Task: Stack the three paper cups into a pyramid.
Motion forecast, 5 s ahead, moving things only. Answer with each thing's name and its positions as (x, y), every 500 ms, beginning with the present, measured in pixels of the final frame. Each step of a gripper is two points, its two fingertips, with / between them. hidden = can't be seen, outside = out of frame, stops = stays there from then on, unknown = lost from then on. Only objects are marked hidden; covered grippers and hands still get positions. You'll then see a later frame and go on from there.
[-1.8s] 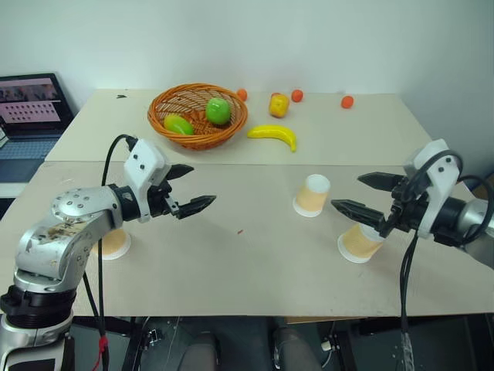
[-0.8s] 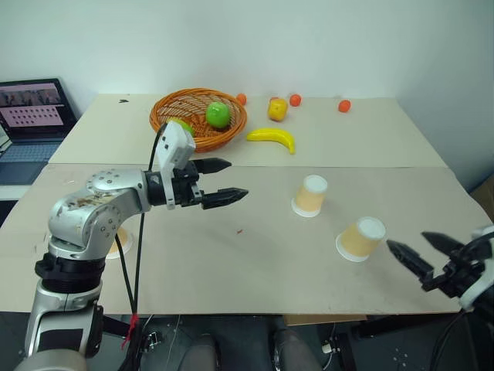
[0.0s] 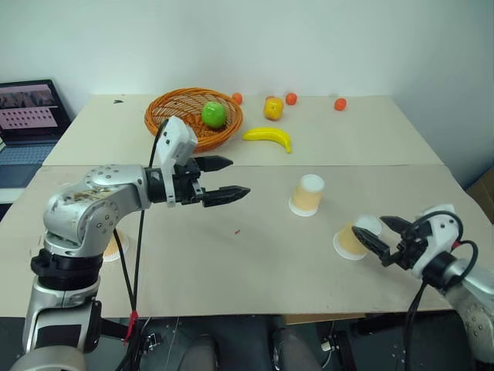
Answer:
tan paper cup: (360, 240) (358, 236) (297, 218) (252, 222) (233, 228) (232, 232) stops
tan paper cup: (310, 196) (310, 196) (310, 196) (310, 196) (310, 196) (310, 196) (310, 196) (306, 195) (303, 192) stops
left gripper: (251, 189)/(234, 162) (249, 188)/(231, 160) (231, 203)/(213, 177) (218, 208)/(199, 183) (215, 208)/(194, 181) (218, 201)/(197, 174) (223, 203)/(205, 176) (216, 216)/(202, 185) (214, 221)/(201, 188) (217, 217)/(203, 183) (217, 216)/(203, 182)
right gripper: (351, 226)/(380, 218) (348, 223)/(375, 214) (283, 209)/(307, 192) (234, 214)/(257, 194) (215, 220)/(236, 200) (219, 197)/(241, 181) (306, 158)/(330, 148) (313, 188)/(336, 175) (308, 204)/(331, 189) (296, 199)/(316, 184) (302, 201)/(322, 186)

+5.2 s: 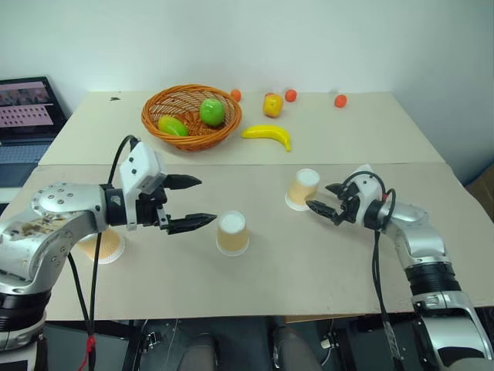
tan paper cup: (302, 190) (298, 188) (295, 188) (295, 190) (297, 199) (276, 226) (264, 233) (265, 238) stops
tan paper cup: (102, 238) (102, 238) (102, 238) (102, 238) (102, 238) (102, 238) (102, 238) (102, 238) (102, 238) (91, 243) (102, 238)
left gripper: (217, 216)/(202, 182) (218, 214)/(202, 180) (220, 212)/(204, 179) (220, 213)/(204, 179) (218, 216)/(202, 183) (226, 216)/(211, 182) (228, 215)/(214, 181) (229, 212)/(214, 178) (230, 212)/(216, 179) (130, 141)/(94, 119) (90, 200)/(43, 194)
right gripper: (306, 202)/(325, 187) (294, 193)/(314, 178) (283, 186)/(304, 167) (284, 185)/(302, 168) (285, 196)/(302, 175) (263, 223)/(280, 202) (250, 230)/(267, 208) (249, 232)/(265, 208) (298, 202)/(312, 178) (299, 202)/(311, 178) (279, 213)/(284, 186)

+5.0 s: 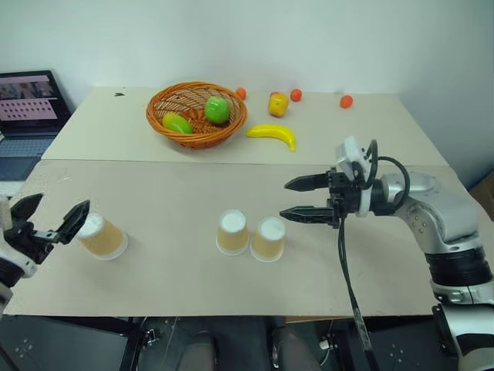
tan paper cup: (102, 238) (102, 238) (100, 239) (118, 230) (169, 206) (221, 182) (243, 189) (253, 200) (257, 207) stops
left gripper: (90, 200)/(43, 194) (96, 231)/(53, 233) (110, 224)/(70, 226) (136, 202)/(101, 198) (192, 185)/(167, 173) (248, 168)/(234, 147) (272, 181)/(264, 157) (282, 196)/(277, 171) (286, 197)/(280, 168) (281, 167)/(268, 135) (238, 134)/(215, 113)
right gripper: (279, 213)/(284, 186) (283, 209)/(289, 182) (287, 204)/(295, 176) (293, 206)/(303, 178) (302, 211)/(315, 184) (312, 217)/(326, 190) (318, 217)/(336, 191) (321, 214)/(343, 189) (323, 213)/(346, 188) (324, 211)/(347, 187) (329, 216)/(351, 193)

